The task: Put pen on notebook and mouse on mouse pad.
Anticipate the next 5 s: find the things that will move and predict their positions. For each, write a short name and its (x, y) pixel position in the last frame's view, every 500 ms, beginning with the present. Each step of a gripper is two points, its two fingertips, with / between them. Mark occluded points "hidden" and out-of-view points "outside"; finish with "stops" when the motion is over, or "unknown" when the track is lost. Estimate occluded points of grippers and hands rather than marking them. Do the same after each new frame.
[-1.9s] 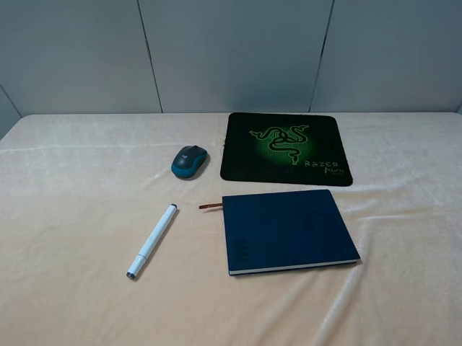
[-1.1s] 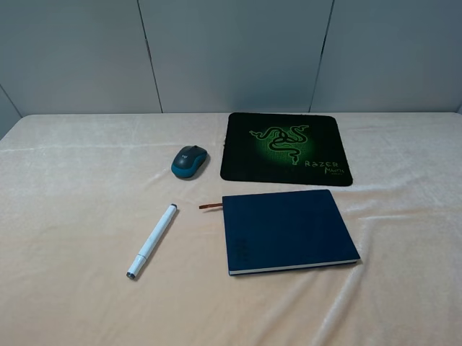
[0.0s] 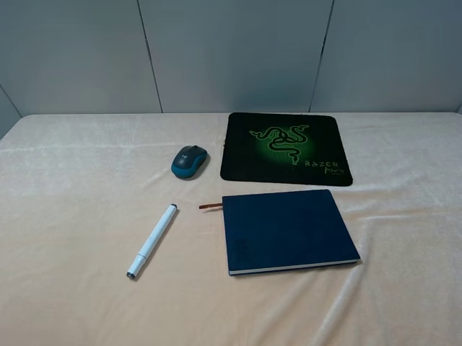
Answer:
blue and gray computer mouse: (189, 161) (189, 161) (189, 161) (189, 161) (189, 161) (189, 161) (188, 161) (189, 159) (198, 138) (213, 121) (251, 132)
left gripper: outside (2, 147)/(22, 157) (59, 137)/(106, 145) (103, 141)/(156, 150) (137, 153)/(185, 166) (162, 162)/(202, 176) (167, 162)/(200, 174) (174, 160)/(199, 170) (183, 140)/(210, 150) (198, 123)/(226, 132) (236, 131)/(264, 141)

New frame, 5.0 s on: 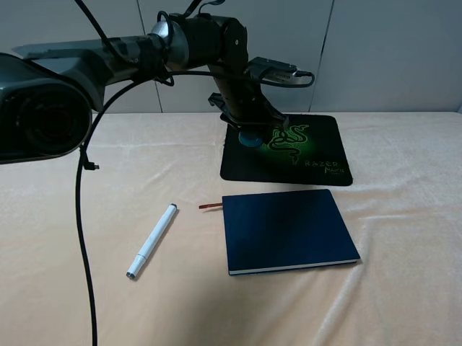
blue and gray computer mouse: (253, 133) (263, 135) (267, 140) stops
left gripper: (239, 132)/(267, 142) (250, 134)/(276, 143) (245, 130)/(284, 144) (242, 126)/(287, 144) (241, 114)/(286, 132) (231, 102)/(278, 119) (213, 66)/(268, 81) (138, 46)/(202, 64) (35, 46)/(105, 68) outside outside

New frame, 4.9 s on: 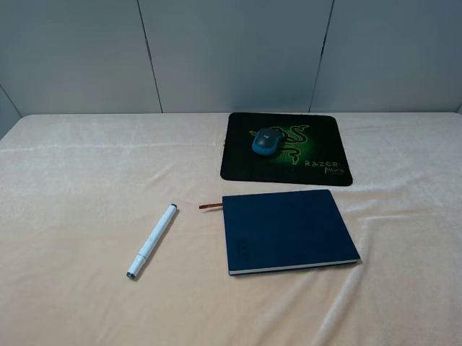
right gripper: outside outside outside outside outside outside outside outside (386, 147)/(455, 144) (251, 166)/(301, 162) (126, 225)/(204, 197)

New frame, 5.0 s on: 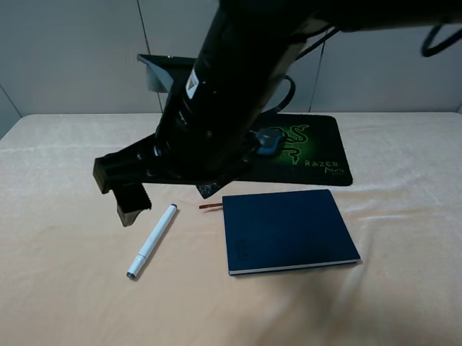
white marker pen: (152, 241) (152, 241) (152, 241) (152, 241) (152, 241) (153, 242) (156, 242) (157, 241) (168, 226) (185, 204) (205, 184)
right gripper: (126, 225)/(204, 197) (124, 227)/(196, 209) (122, 230)/(188, 222) (121, 237)/(185, 234) (124, 241)/(185, 238) (132, 243)/(181, 240) (144, 243)/(171, 242) (151, 242)/(165, 241) (161, 228)/(175, 225) (179, 208)/(191, 202) (198, 190)/(210, 181)

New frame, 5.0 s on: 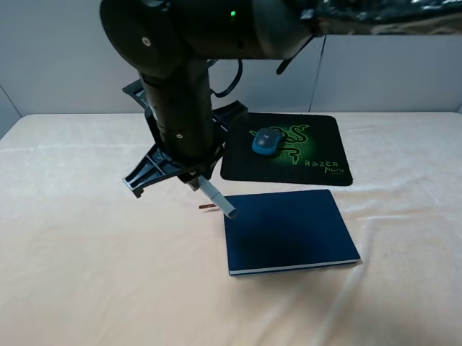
white marker pen: (201, 183) (242, 193) (283, 202) (302, 214) (292, 220) (281, 217) (279, 219) stops
right gripper: (195, 190)/(206, 180) (236, 199)/(245, 189) (276, 209)/(283, 198) (297, 220)/(301, 209) (289, 225)/(292, 215) (280, 222)/(283, 211) (278, 228)/(282, 209) (274, 240)/(280, 200) (277, 234)/(285, 189) (311, 212)/(324, 158) (379, 199)/(394, 138)

